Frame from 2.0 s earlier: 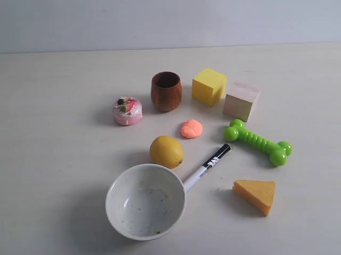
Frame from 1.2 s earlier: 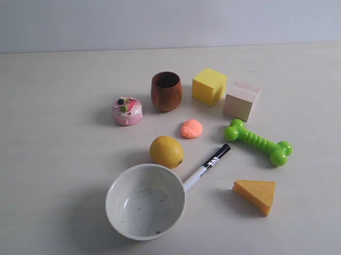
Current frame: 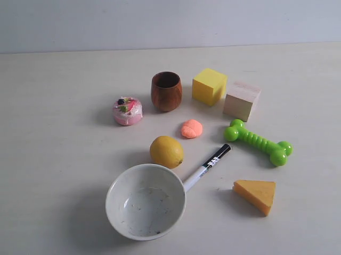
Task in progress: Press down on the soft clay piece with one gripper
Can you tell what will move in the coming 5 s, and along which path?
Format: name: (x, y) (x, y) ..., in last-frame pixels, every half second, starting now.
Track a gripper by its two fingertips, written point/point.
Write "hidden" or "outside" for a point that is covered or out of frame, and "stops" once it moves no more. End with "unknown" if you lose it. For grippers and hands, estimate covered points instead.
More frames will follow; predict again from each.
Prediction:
robot's right gripper: outside outside outside (260, 3)/(260, 3) (243, 14)/(243, 14) (251, 16)/(252, 16) (237, 50)/(238, 49) (240, 23)/(240, 23) (221, 68)/(221, 68) (200, 86)/(200, 86) (200, 105)/(200, 105)

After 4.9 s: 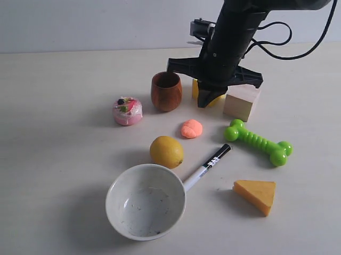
robot's right gripper: (200, 105)/(201, 105) (193, 106)/(193, 106) (179, 102)/(180, 102) (195, 120)/(195, 120) (196, 122)/(196, 122) (194, 126)/(194, 126) (195, 131)/(195, 131) (193, 129)/(194, 129) (191, 126)/(191, 126) (190, 132)/(191, 132) (190, 136)/(191, 136)

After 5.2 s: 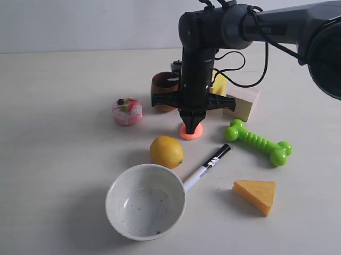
salmon-pink soft clay piece: (191, 131) (191, 131) (191, 131) (191, 131) (191, 130) (190, 130) (190, 130) (190, 130) (190, 126) stops
robot's right gripper: (190, 137)/(191, 137) (190, 137)/(190, 137) (190, 137)/(190, 137) (190, 137)/(190, 137) (187, 137)/(193, 137) (184, 137)/(196, 137) (183, 136)/(196, 136) (183, 134)/(196, 135) (183, 132)/(196, 133) (183, 126)/(195, 127) (188, 127)/(191, 127)

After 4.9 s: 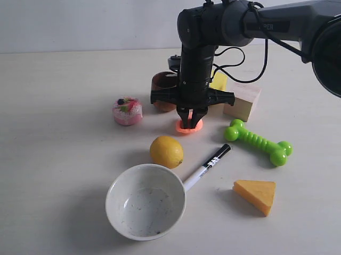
robot's right gripper: (186, 127)/(193, 127) (190, 127)/(190, 127) (200, 90)/(200, 90) (247, 80)/(248, 80) (280, 39)/(281, 39) outside outside outside outside outside outside

